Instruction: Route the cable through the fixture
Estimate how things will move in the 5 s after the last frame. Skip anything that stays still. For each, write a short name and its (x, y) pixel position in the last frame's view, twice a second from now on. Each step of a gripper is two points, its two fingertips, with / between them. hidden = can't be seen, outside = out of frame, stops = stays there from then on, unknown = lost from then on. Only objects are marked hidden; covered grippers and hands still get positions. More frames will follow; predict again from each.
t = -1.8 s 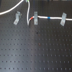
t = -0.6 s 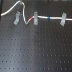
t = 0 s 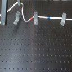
robot gripper: (19, 6)/(19, 4) (19, 6)/(20, 4) (20, 6)/(20, 5) (20, 8)/(21, 6) (19, 8)/(20, 7) (18, 9)/(19, 8) (16, 10)/(17, 10) (13, 13)/(14, 13) (12, 16)/(13, 15) (13, 17)/(14, 16) (13, 17)/(15, 17)

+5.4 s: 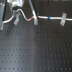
white cable with colored bands: (31, 19) (32, 18) (32, 18) (33, 18) (33, 17) (33, 17) (33, 17) (33, 17) (33, 17) (34, 17) (34, 17)
robot gripper: (14, 18)/(15, 17) (13, 18)/(14, 17) (13, 18)/(14, 17) (13, 18)/(14, 17) (13, 18)/(14, 17) (13, 17)/(13, 16) (13, 18)/(13, 17) (14, 18)/(14, 17) (13, 18)/(13, 17) (13, 18)/(13, 16) (11, 16)/(11, 15)

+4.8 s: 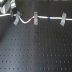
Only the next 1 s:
robot gripper: (12, 17)/(12, 16) (10, 14)/(10, 13) (9, 12)/(9, 11)

